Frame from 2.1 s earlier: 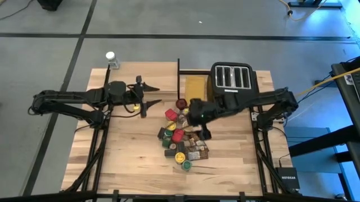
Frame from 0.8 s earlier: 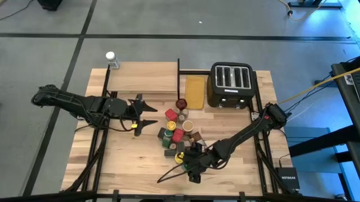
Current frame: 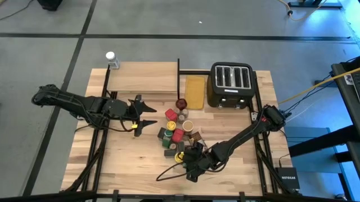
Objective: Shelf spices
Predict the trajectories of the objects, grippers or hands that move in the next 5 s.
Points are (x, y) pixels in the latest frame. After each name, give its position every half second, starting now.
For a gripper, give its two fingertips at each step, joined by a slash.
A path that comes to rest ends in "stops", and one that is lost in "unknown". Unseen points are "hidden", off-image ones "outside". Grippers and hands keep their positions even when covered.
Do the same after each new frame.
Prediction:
green-capped spice jar: (187, 166) (180, 138) (174, 111) (168, 84) (167, 81) (166, 77) (166, 77) (166, 77) (167, 77) (166, 78) (162, 78)
robot's left gripper: (157, 111)/(157, 121) (157, 113)/(157, 123) (155, 118)/(155, 128) (152, 116)/(152, 126) (153, 107)/(154, 117) (153, 103)/(154, 113) (153, 92)/(157, 101) (160, 66)/(164, 75) (167, 63)/(168, 72) (168, 67)/(170, 75) (165, 64)/(167, 72)
robot's right gripper: (184, 167)/(186, 158) (184, 165)/(184, 156) (168, 124)/(166, 116) (165, 87)/(164, 79) (163, 79)/(162, 72) (160, 77)/(160, 68) (173, 73)/(173, 62) (184, 72)/(185, 60) (185, 74)/(186, 63) stops

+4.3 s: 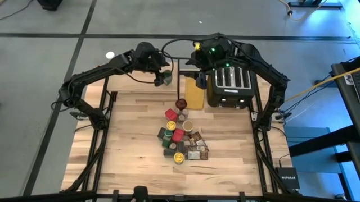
green-capped spice jar: (167, 77) (164, 78) (160, 78) (158, 78) (158, 78) (158, 77) (159, 77) (159, 77) (159, 77) (159, 77) (159, 74)
robot's left gripper: (169, 66)/(170, 74) (167, 65)/(169, 74) (160, 64)/(162, 72) (157, 68)/(157, 76) (156, 71)/(156, 79) (157, 72)/(156, 80) (159, 74)/(158, 82) (159, 75)/(158, 83) (159, 73)/(159, 81) (158, 72)/(158, 80) (158, 69)/(159, 76)

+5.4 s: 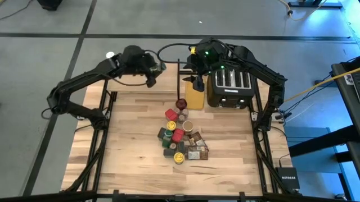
green-capped spice jar: (159, 69) (153, 71) (146, 74) (145, 75) (143, 77) stops
robot's left gripper: (158, 65)/(161, 72) (155, 68)/(159, 74) (146, 69)/(151, 74) (146, 72)/(151, 76) (143, 74)/(149, 78) (143, 75)/(149, 80) (138, 72)/(146, 79) (132, 71)/(140, 77) (125, 71)/(133, 78) (115, 71)/(124, 77) (114, 70)/(123, 76)
robot's right gripper: (183, 79)/(184, 68) (182, 78)/(183, 68) (181, 77)/(182, 67) (181, 78)/(181, 67) (180, 78)/(181, 67) (180, 78)/(181, 67) (180, 78)/(181, 67) (175, 81)/(175, 70) (160, 90)/(160, 80) (148, 87)/(149, 78) (145, 76)/(148, 67)

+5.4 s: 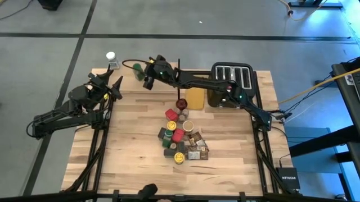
green-capped spice jar: (138, 72) (137, 71) (136, 70) (136, 70) (136, 70) (135, 69) (134, 67) stops
robot's left gripper: (114, 71)/(123, 77) (114, 71)/(123, 77) (115, 71)/(123, 77) (123, 74)/(131, 81) (140, 78)/(146, 85) (142, 75)/(149, 81) (139, 69)/(147, 74) (143, 68)/(150, 73) (142, 64)/(150, 69) (133, 46)/(142, 52) (131, 47)/(139, 54)
robot's right gripper: (142, 71)/(147, 63) (142, 70)/(147, 62) (143, 67)/(148, 60) (152, 55)/(157, 45) (175, 49)/(181, 38) (174, 52)/(179, 41) (174, 52)/(179, 41) (174, 52)/(179, 41) (173, 51)/(179, 40) (175, 49)/(180, 38) (183, 38)/(188, 27)

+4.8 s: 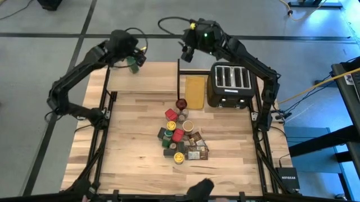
green-capped spice jar: (133, 65) (133, 65) (133, 65) (133, 65) (133, 65) (132, 65) (127, 63) stops
robot's left gripper: (134, 44)/(142, 51) (124, 52)/(132, 58) (127, 56)/(135, 63) (126, 55)/(134, 61) (128, 57)/(135, 63) (128, 58)/(134, 61) (121, 57)/(128, 59) (119, 56)/(126, 58) (119, 56)/(126, 58) (118, 55)/(127, 58) (125, 52)/(134, 56)
robot's right gripper: (180, 41)/(185, 31) (185, 38)/(189, 27) (186, 50)/(186, 39) stops

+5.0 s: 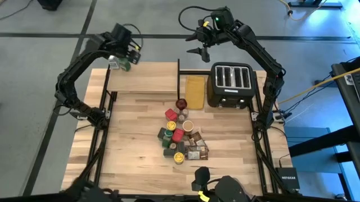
robot's left gripper: (125, 52)/(134, 56) (132, 64)/(140, 70) (130, 62)/(137, 67) (127, 59)/(135, 64) (127, 58)/(135, 63) (128, 56)/(136, 61) (130, 46)/(138, 51) (120, 49)/(128, 54) (119, 52)/(128, 57) (127, 50)/(136, 56) (129, 63)/(137, 69)

